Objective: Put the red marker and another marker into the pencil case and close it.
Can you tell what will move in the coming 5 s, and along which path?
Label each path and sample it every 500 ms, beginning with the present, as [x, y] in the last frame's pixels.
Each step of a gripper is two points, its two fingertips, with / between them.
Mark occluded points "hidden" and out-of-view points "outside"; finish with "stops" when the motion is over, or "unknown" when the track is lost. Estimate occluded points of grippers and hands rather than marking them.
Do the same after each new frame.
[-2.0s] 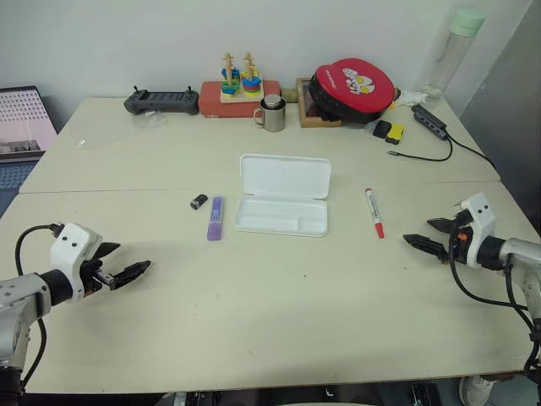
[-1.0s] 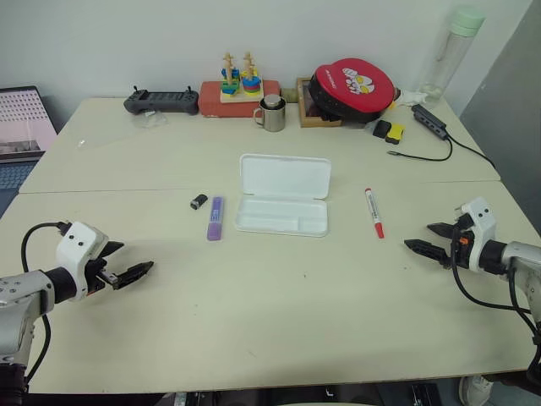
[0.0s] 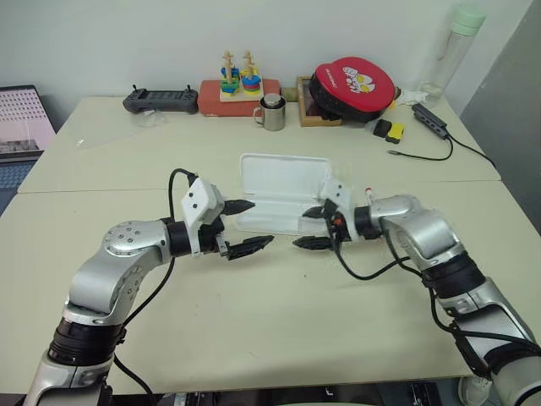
white plastic pencil case: [283, 195] [287, 195] [287, 222] [285, 228] [287, 228] [289, 228] [290, 228] [285, 228] stops
red and white marker: [374, 213] [374, 213] [374, 213] [374, 213] [372, 213] [369, 212] [364, 200] [341, 165] [285, 230] [289, 237] [289, 235]
left gripper: [256, 204]/[274, 237] [257, 202]/[276, 235] [243, 211]/[261, 244] [256, 208]/[273, 244] [280, 209]/[295, 247] [304, 209]/[317, 250] [309, 211]/[322, 250] [263, 215]/[283, 248] [212, 217]/[239, 242] [198, 203]/[229, 217] [172, 224]/[205, 230]
right gripper: [302, 215]/[292, 243] [303, 233]/[302, 239] [309, 258]/[308, 264] [306, 254]/[307, 271] [328, 241]/[332, 253] [351, 228]/[356, 234] [365, 208]/[368, 209] [350, 172]/[345, 178] [293, 224]/[291, 237] [287, 217]/[285, 244] [281, 190]/[276, 228]

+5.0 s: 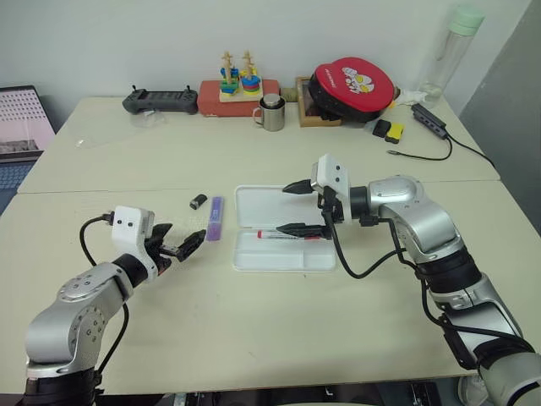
purple marker: [216, 218] [216, 217] [216, 217] [216, 216] [213, 197] [254, 238] [259, 247] [263, 255] stops
left gripper: [172, 224]/[205, 230] [200, 224]/[229, 231] [206, 221]/[232, 227] [211, 222]/[221, 224] [205, 203]/[214, 210] [242, 226]/[248, 247] [249, 220]/[256, 246] [256, 213]/[264, 246] [234, 183]/[253, 209] [206, 191]/[231, 202] [191, 196]/[213, 199]
right gripper: [281, 190]/[276, 228] [280, 189]/[273, 229] [283, 189]/[276, 228] [284, 184]/[275, 222] [301, 183]/[294, 222] [315, 197]/[311, 238] [311, 206]/[306, 248] [307, 215]/[301, 258] [296, 197]/[286, 238] [286, 167]/[271, 207] [280, 148]/[262, 188]

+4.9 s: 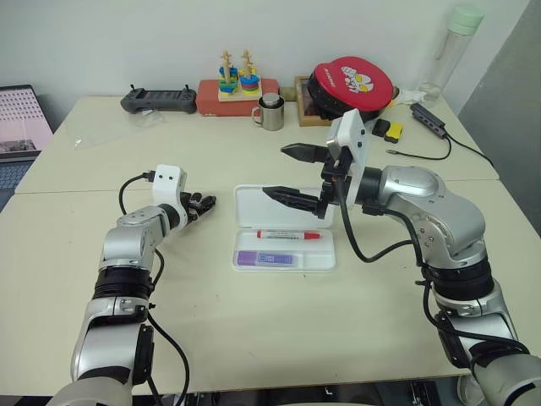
white plastic pencil case: [285, 228] [285, 228] [285, 228] [285, 228] [285, 228] [285, 228] [285, 228] [285, 229] [283, 232] [282, 245] [283, 253]
small black and grey cylinder: [195, 200] [204, 191] [243, 167] [299, 234] [320, 255] [322, 259] [321, 262] [320, 262] [318, 263] hidden hidden
left gripper: [190, 195]/[216, 198] [201, 188]/[211, 192] [241, 163]/[249, 169] [299, 228]/[303, 238] [320, 247]/[323, 257] [326, 249]/[325, 262] [323, 230]/[327, 262] [259, 190]/[280, 220] [230, 185]/[254, 212] [223, 204]/[245, 234] [225, 217]/[245, 248]
right gripper: [280, 150]/[262, 189] [287, 152]/[269, 192] [313, 186]/[302, 228] [324, 214]/[315, 254] [327, 222]/[318, 262] [328, 223]/[318, 262] [326, 219]/[316, 258] [314, 159]/[300, 183] [300, 175]/[295, 185] [293, 219]/[292, 222] [299, 246]/[299, 249]

